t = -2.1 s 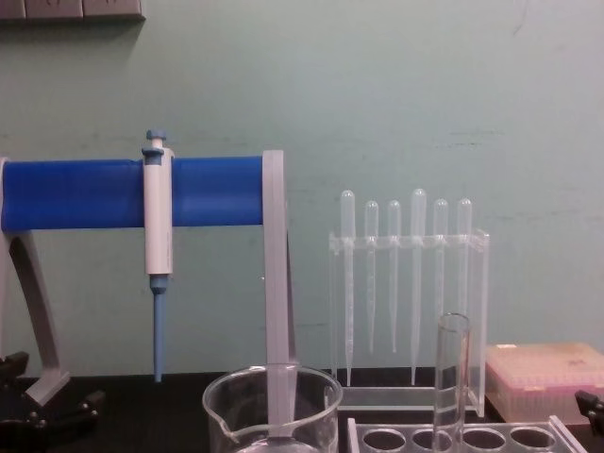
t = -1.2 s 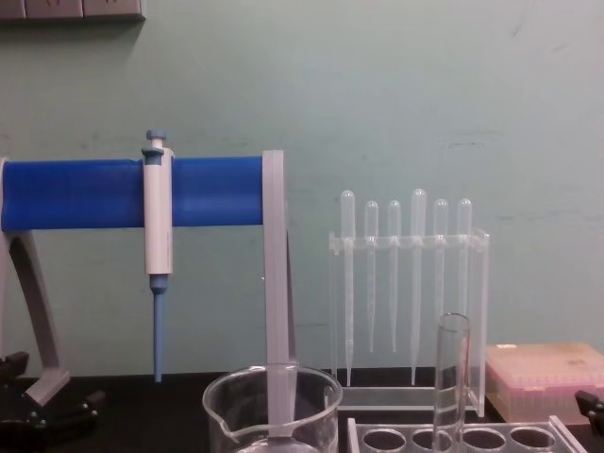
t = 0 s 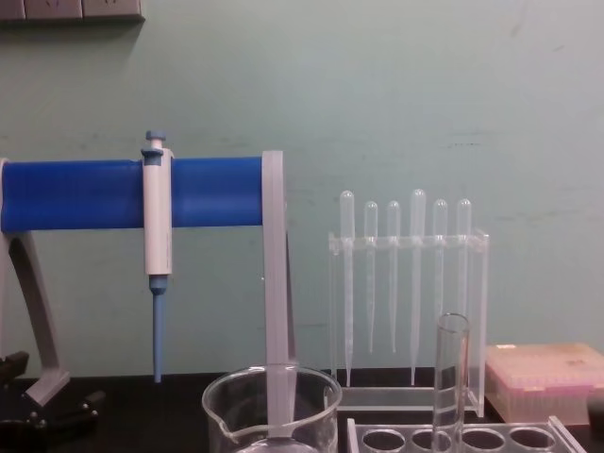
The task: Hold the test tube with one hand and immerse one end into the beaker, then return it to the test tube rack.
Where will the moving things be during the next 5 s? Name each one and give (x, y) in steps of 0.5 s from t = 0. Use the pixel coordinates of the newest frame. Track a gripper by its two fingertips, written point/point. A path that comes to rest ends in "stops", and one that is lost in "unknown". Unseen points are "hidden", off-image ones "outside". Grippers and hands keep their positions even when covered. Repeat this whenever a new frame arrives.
glass test tube: (449, 424) (449, 424) (449, 424) (449, 424) (449, 424) (450, 421) (450, 418) (455, 378) (461, 296) (466, 253) (470, 246)
robot's right gripper: (600, 431)/outside outside/(534, 375) (466, 441)/(474, 369) (429, 438)/(442, 368) (426, 437)/(441, 367) (427, 419)/(436, 379) (434, 405)/(438, 388) (438, 370)/(441, 355) (446, 249)/(447, 240) (454, 192)/(455, 186) (455, 207)/(455, 199)

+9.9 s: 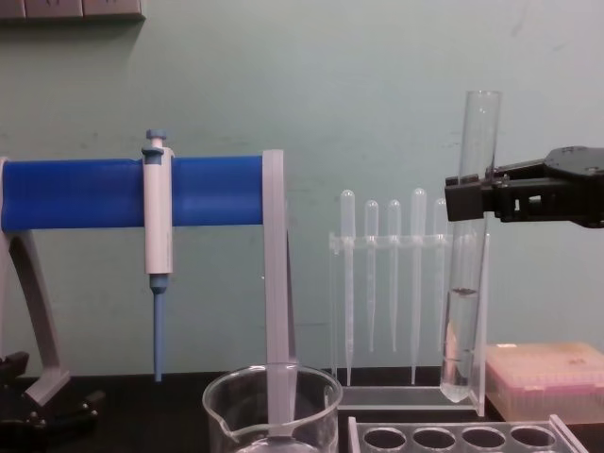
glass test tube: (469, 246) (469, 246) (469, 246) (469, 246) (469, 246) (469, 246) (469, 246) (469, 246) (469, 246) (430, 240) (364, 229)
robot's right gripper: (455, 207)/(455, 199) (455, 207)/(455, 199) (455, 207)/(455, 199) (455, 207)/(455, 199) (455, 207)/(455, 199) (455, 207)/(455, 199) (455, 207)/(455, 199) (455, 207)/(455, 199) (455, 207)/(455, 199) (455, 207)/(455, 199) (408, 161)/(409, 154)

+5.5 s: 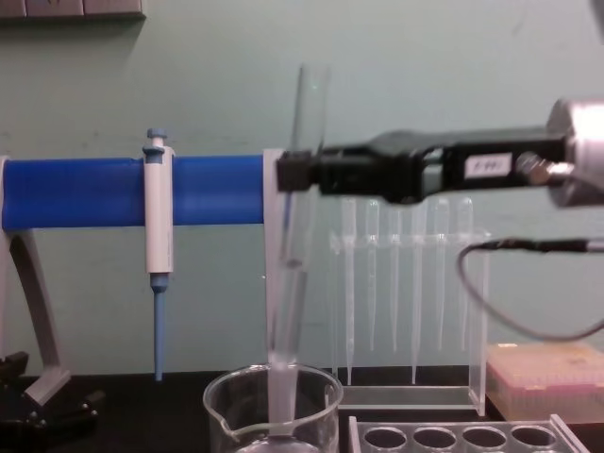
glass test tube: (298, 219) (291, 309) (286, 357) (282, 378) stops
robot's right gripper: (282, 180)/(287, 173) (272, 295)/(277, 283) (261, 339)/(267, 324) (265, 354)/(271, 340) stops

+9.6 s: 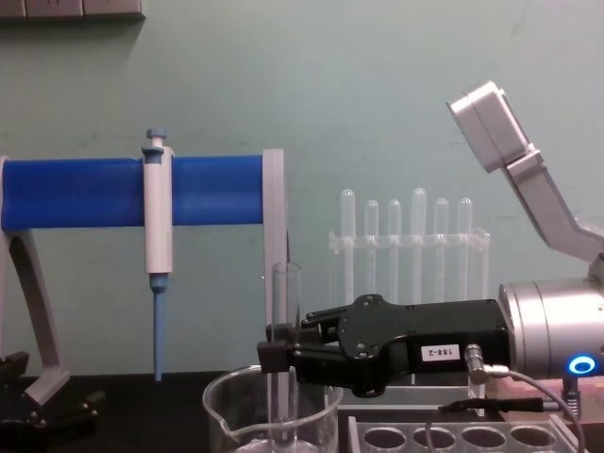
glass test tube: (284, 381) (284, 381) (287, 370) (298, 309) (326, 236) (408, 239) (428, 282) (448, 325) (463, 366) (457, 391) (457, 398)
robot's right gripper: (267, 357)/(273, 343) (267, 357)/(273, 343) (270, 352)/(276, 338) (281, 268)/(288, 257) (304, 191)/(310, 181) (414, 211)/(418, 199) (451, 269)/(455, 256) (452, 307)/(456, 294) (447, 342)/(452, 328) (438, 376)/(444, 361) (438, 379)/(443, 364)

